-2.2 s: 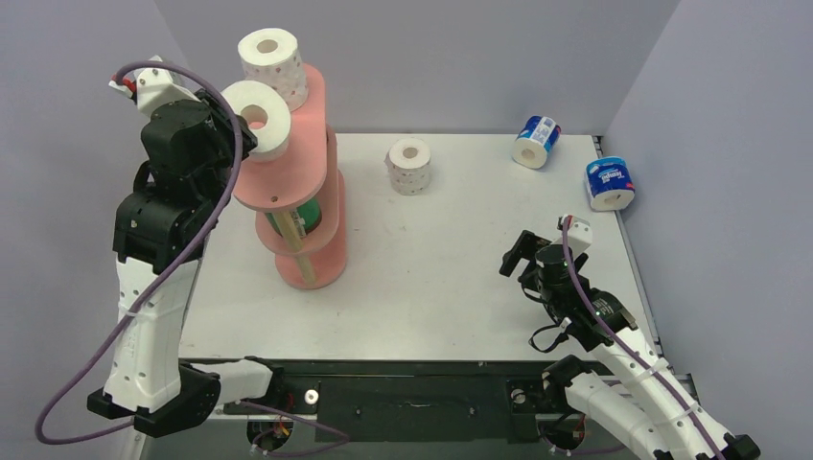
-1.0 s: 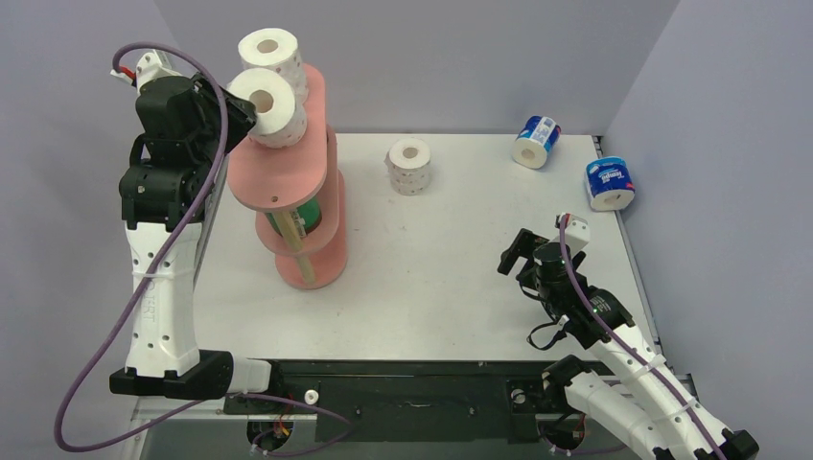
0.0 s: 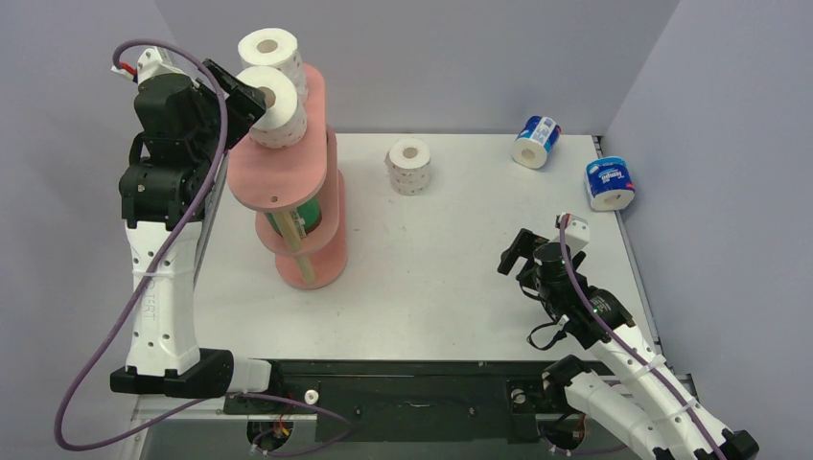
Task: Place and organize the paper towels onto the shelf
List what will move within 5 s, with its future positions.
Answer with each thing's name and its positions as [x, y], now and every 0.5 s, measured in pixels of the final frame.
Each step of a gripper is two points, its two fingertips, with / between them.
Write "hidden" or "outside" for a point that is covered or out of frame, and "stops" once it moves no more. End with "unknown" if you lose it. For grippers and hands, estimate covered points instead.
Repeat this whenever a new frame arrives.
white dotted paper roll: [271, 107] [272, 108] [274, 109] [277, 114] [281, 120] [278, 122] [278, 122] [278, 121] [277, 114] stops
robot's left gripper: [234, 117]/[258, 93] [239, 115]/[257, 97] [243, 111]/[254, 102] [245, 115]/[254, 106] [235, 117]/[254, 98] [234, 128]/[254, 113] [283, 156]/[295, 154] [290, 152]/[301, 149] [284, 149]/[295, 145] [272, 147]/[284, 142] [259, 150]/[275, 141]

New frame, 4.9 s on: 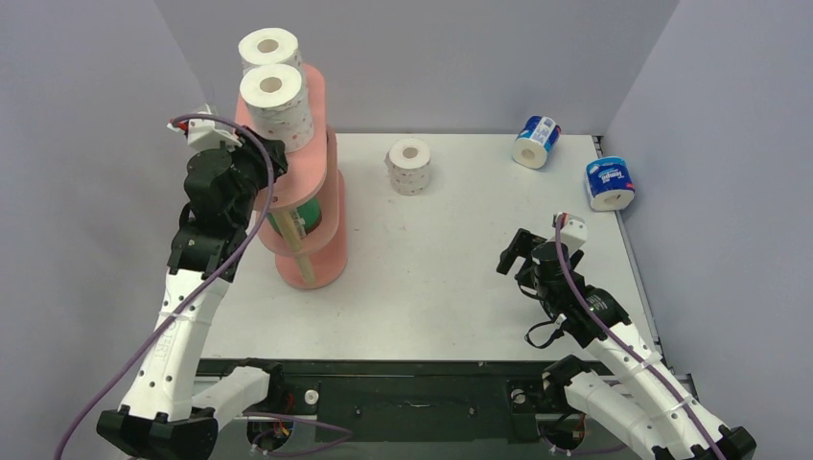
robot's left gripper: [262, 149]/[278, 141] [216, 178]/[245, 160] [222, 212]/[251, 194] [237, 249]/[263, 232] [250, 261]/[274, 245] [256, 265]/[279, 251] [258, 268]/[281, 253] [260, 268]/[283, 254] [261, 269]/[284, 255] [264, 268]/[287, 255] [281, 269]/[306, 260]
robot's right gripper: [503, 254]/[539, 266] [475, 238]/[510, 245] [418, 166]/[446, 169] [338, 115]/[357, 117] [314, 111]/[328, 113] [307, 120]/[320, 121] [299, 122]/[311, 123] [293, 121]/[306, 123] [298, 126]/[310, 127] [388, 102]/[416, 111] [442, 134]/[470, 152]

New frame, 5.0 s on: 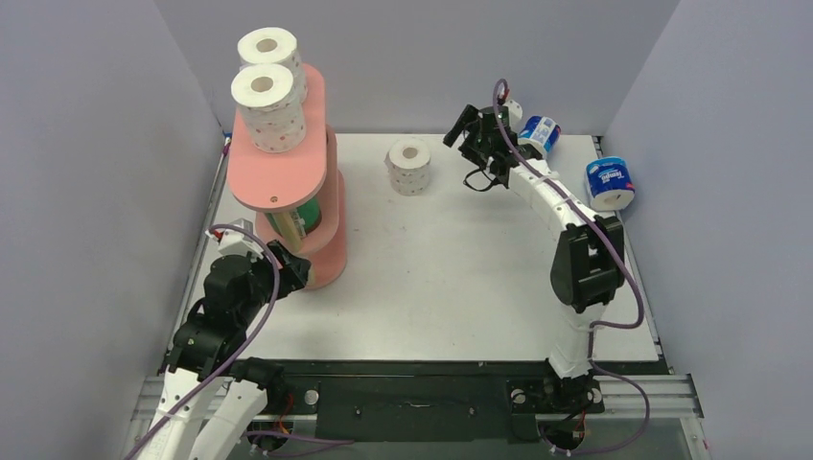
white dotted paper roll: [409, 166] [409, 166] [409, 166] [409, 167] [410, 168] [416, 186] [427, 216] [433, 262] [433, 282] stops
robot's right gripper: [444, 139]/[472, 156] [424, 146]/[453, 160] [415, 156]/[442, 168] [414, 156]/[437, 168] [416, 157]/[429, 165] [424, 167]/[434, 173] [442, 194]/[454, 197] [439, 270]/[451, 268] [434, 268]/[447, 266] [437, 263]/[467, 260] [450, 254]/[483, 258]

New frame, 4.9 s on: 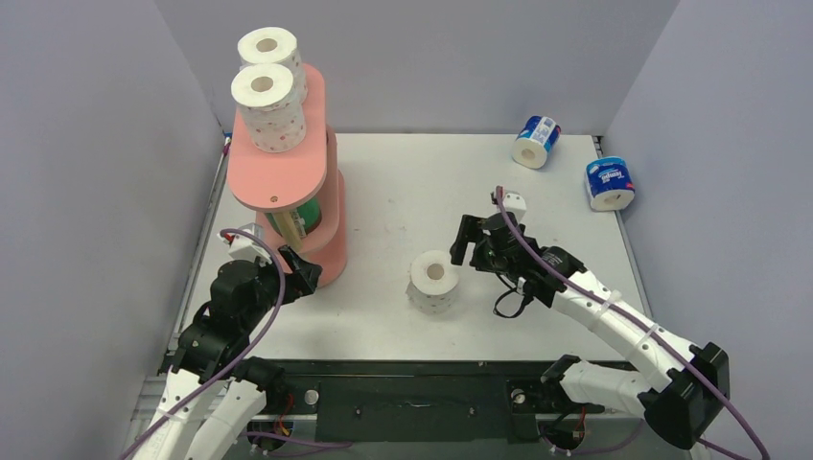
white dotted paper roll: [433, 282] [433, 282] [433, 282] [435, 283] [437, 262] [432, 212] [391, 156] [344, 154] [315, 150] [300, 147] [295, 149]
robot's left gripper: [291, 274]/[319, 266] [292, 275]/[319, 267] [292, 275]/[319, 268] [292, 276]/[320, 268] [293, 275]/[320, 267] [290, 273]/[318, 265] [289, 272]/[316, 263] [286, 274]/[313, 265] [277, 266]/[303, 255] [246, 248]/[272, 235] [250, 226]/[279, 214]
robot's right gripper: [452, 250]/[485, 255] [445, 268]/[477, 269] [437, 269]/[464, 269] [442, 273]/[460, 273] [449, 274]/[462, 274] [452, 199]/[466, 199] [409, 149]/[423, 148] [365, 145]/[380, 142] [327, 147]/[342, 145] [318, 140]/[332, 138] [312, 143]/[328, 140]

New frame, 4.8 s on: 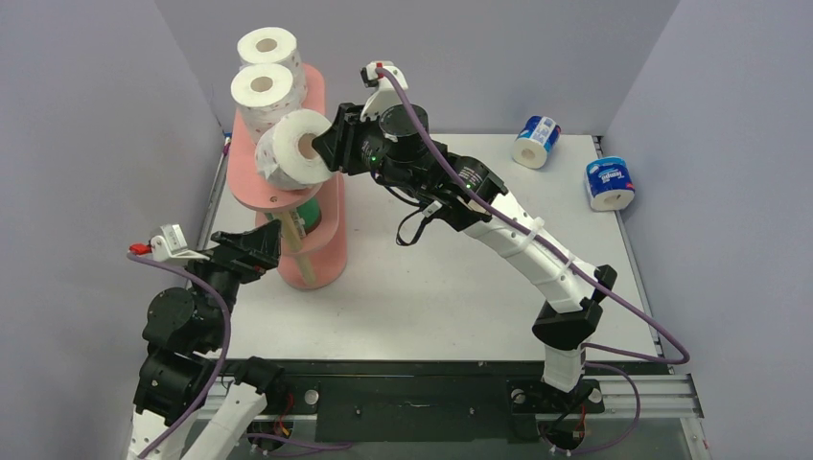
robot's left gripper: [248, 230]/[277, 218] [253, 220]/[283, 207] [254, 216]/[284, 204] [254, 215]/[285, 203] [247, 212]/[278, 200] [218, 202]/[254, 191] [214, 192]/[258, 189] [234, 156]/[277, 146] [245, 155]/[288, 140] [242, 154]/[283, 138] [244, 151]/[280, 137]
robot's right gripper: [313, 143]/[328, 140] [308, 139]/[330, 136] [305, 137]/[330, 133] [302, 137]/[330, 133] [297, 150]/[333, 143] [336, 129]/[369, 125] [353, 151]/[377, 144] [357, 171]/[380, 168] [387, 186]/[408, 182] [397, 198]/[419, 194] [407, 210]/[429, 207]

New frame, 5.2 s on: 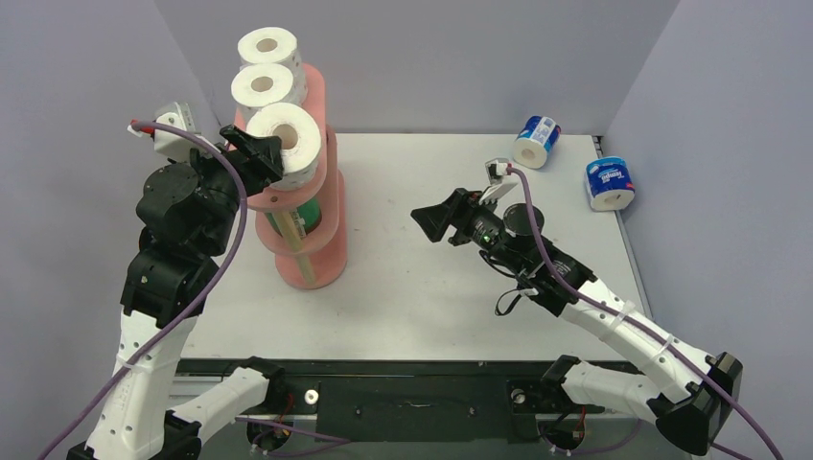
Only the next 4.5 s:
white dotted paper roll: [285, 146] [280, 146] [271, 156] [269, 158] [271, 158] [270, 157] [269, 157] [268, 156] [265, 154] [260, 152]
robot's left gripper: [246, 148]/[275, 137] [247, 145]/[267, 137] [237, 152]/[253, 146] [232, 151]/[259, 138] [225, 153]/[263, 135] [194, 188]/[244, 181] [236, 189]/[285, 195] [244, 180]/[292, 181] [238, 177]/[287, 172] [234, 177]/[282, 170]
robot's right gripper: [414, 210]/[437, 208] [423, 209]/[446, 207] [424, 210]/[447, 208] [425, 213]/[448, 211] [429, 212]/[452, 210] [435, 218]/[459, 215] [434, 228]/[459, 225] [438, 230]/[462, 227] stops

